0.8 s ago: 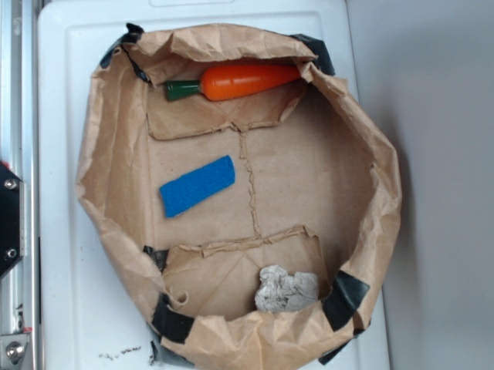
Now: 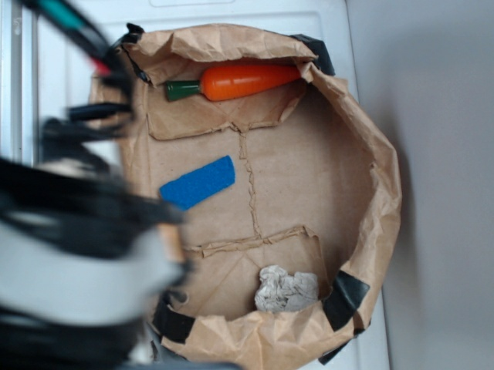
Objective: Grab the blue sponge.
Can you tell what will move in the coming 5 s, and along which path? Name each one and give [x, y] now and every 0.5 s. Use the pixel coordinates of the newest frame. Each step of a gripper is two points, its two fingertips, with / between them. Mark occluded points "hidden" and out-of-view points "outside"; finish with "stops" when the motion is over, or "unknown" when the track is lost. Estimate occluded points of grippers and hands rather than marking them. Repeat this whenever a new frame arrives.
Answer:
blue sponge: [198, 186] hidden hidden hidden hidden [198, 186] [198, 186] hidden [216, 194] [216, 194] hidden
robot's right gripper: [95, 180]/[108, 293] [190, 175]/[205, 275] [185, 173]/[201, 268] [177, 163]/[198, 238] [198, 169]/[222, 237] [184, 163]/[210, 231] [186, 127]/[213, 196] [182, 157]/[209, 220] [203, 184]/[224, 224] [213, 194]/[225, 215] [211, 177]/[223, 200]

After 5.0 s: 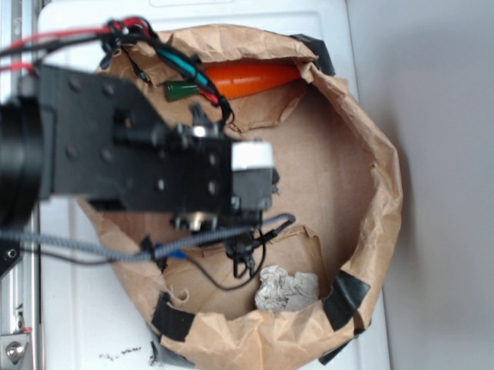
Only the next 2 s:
robot's right gripper: [211, 177]/[223, 200] [202, 131]/[229, 188] [190, 155]/[217, 215] [205, 178]/[232, 235] [217, 188]/[238, 229]

